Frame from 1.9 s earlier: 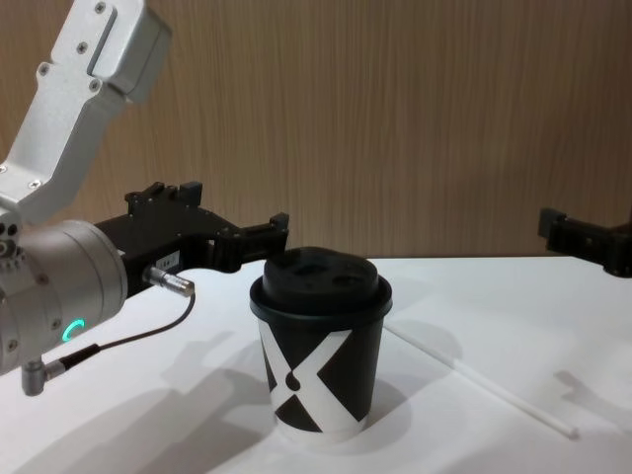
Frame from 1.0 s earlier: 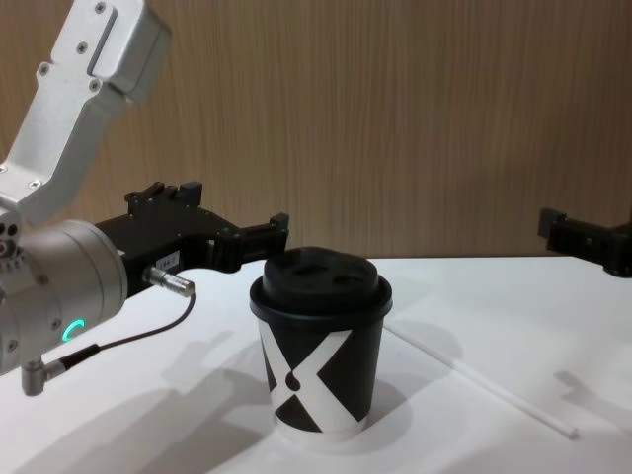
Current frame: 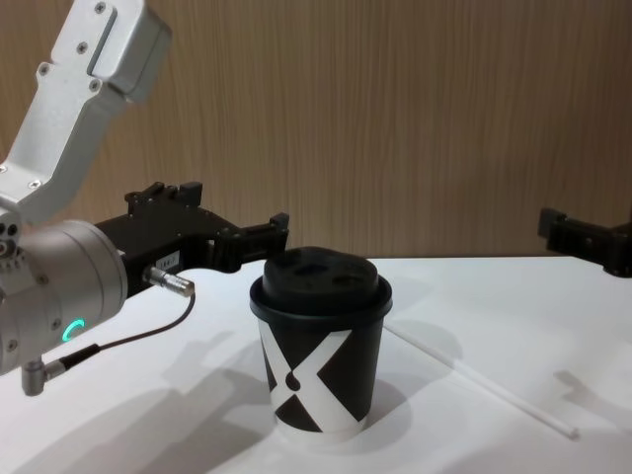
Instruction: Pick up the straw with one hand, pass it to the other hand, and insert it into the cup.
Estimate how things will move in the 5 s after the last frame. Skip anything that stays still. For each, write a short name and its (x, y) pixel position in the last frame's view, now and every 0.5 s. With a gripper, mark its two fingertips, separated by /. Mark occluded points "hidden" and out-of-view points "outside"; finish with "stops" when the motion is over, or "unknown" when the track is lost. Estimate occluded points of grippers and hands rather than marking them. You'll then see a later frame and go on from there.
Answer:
right gripper: (544, 222)/(630, 212) (562, 220)/(630, 209) (587, 219)/(630, 207) (599, 258)/(630, 240) (584, 299)/(630, 273) (554, 344)/(630, 314) (535, 388)/(619, 351) (521, 418)/(605, 377) (514, 430)/(596, 388) stops

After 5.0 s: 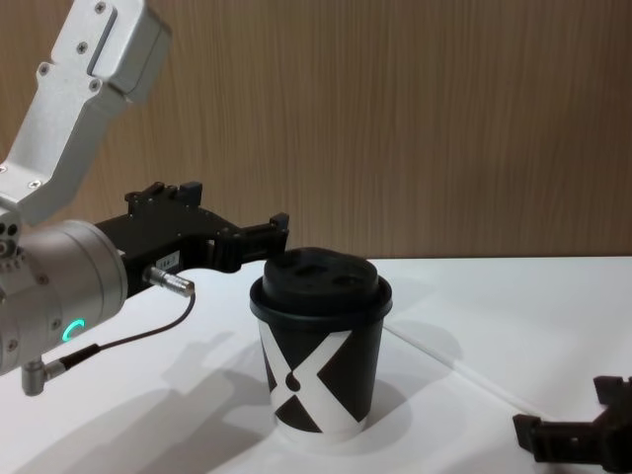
white straw: (470, 373) (470, 373) (470, 373) (470, 373) (470, 373) (469, 370) (481, 305) (500, 200) (520, 88) (517, 40) (506, 8)
left gripper: (282, 225)/(195, 193) (282, 225)/(195, 193) (282, 225)/(195, 193) (282, 225)/(195, 193) (282, 225)/(195, 193) (282, 225)/(195, 193) (282, 225)/(195, 193) (282, 225)/(195, 193) (283, 222)/(196, 190) (311, 163)/(223, 143) (329, 85)/(244, 76)
right gripper: (518, 432)/(598, 390) (524, 426)/(587, 396) (531, 428)/(582, 402) (537, 428)/(579, 407) (549, 427)/(571, 415) (554, 422)/(562, 416) (563, 358)/(570, 353) (580, 256)/(586, 252) (596, 151)/(602, 148) (590, 104)/(596, 102) (575, 68)/(581, 67)

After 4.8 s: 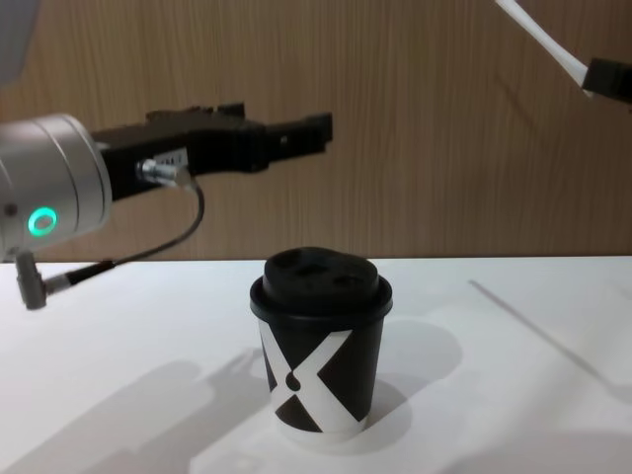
white straw: (515, 12) (492, 2) (475, 0) (467, 0) (467, 5) (469, 12) stops
left gripper: (327, 127)/(239, 115) (333, 21)/(252, 19) (324, 0)/(248, 0) (331, 0)/(282, 0) (349, 0)/(314, 4) (368, 0)/(343, 9) (387, 0)/(372, 14) (404, 0)/(391, 20) (421, 0)/(406, 17) (438, 0)/(424, 6) (442, 0)/(436, 0)
right gripper: (587, 76)/(592, 74) (559, 56)/(565, 56) (536, 50)/(542, 51) (531, 55)/(537, 56) (534, 62)/(540, 63) (538, 69)/(544, 69) stops

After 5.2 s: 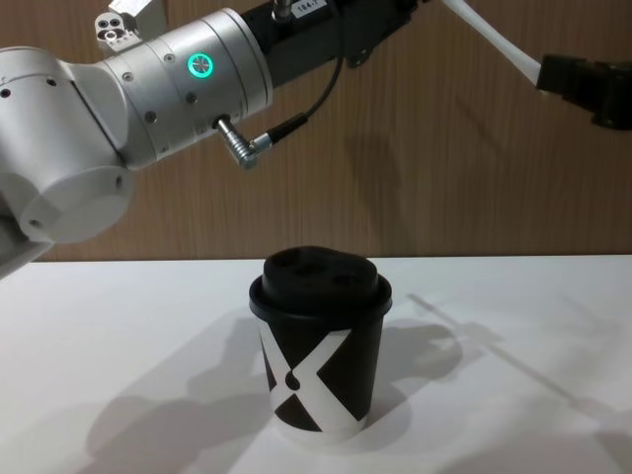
white straw: (468, 15) (455, 23) (438, 24) (398, 28) (360, 39) (343, 57) (326, 76) (319, 96) (326, 119) (332, 142) (340, 173)
left gripper: (442, 0)/(438, 0) (442, 0)/(439, 0) (426, 0)/(423, 0) (397, 0)/(395, 0) (370, 2)/(367, 2) (357, 7)/(352, 8) (344, 13)/(338, 14) (339, 27)/(333, 29) (347, 55)/(342, 57) (356, 83)/(350, 85) (346, 85)/(319, 87)
right gripper: (540, 72)/(546, 72) (530, 72)/(552, 71) (507, 72)/(566, 70) (495, 72)/(576, 70) stops

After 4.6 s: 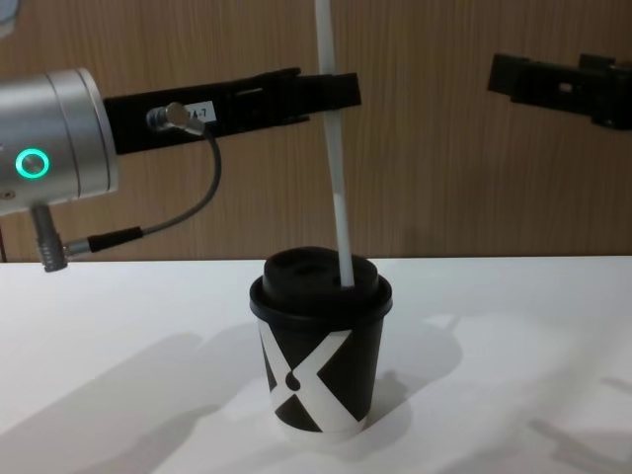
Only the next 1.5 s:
white straw: (334, 146) (342, 180) (350, 213) (358, 247)
left gripper: (357, 89)/(352, 91) (343, 85)/(311, 87) (328, 80)/(271, 82) (313, 76)/(231, 78)

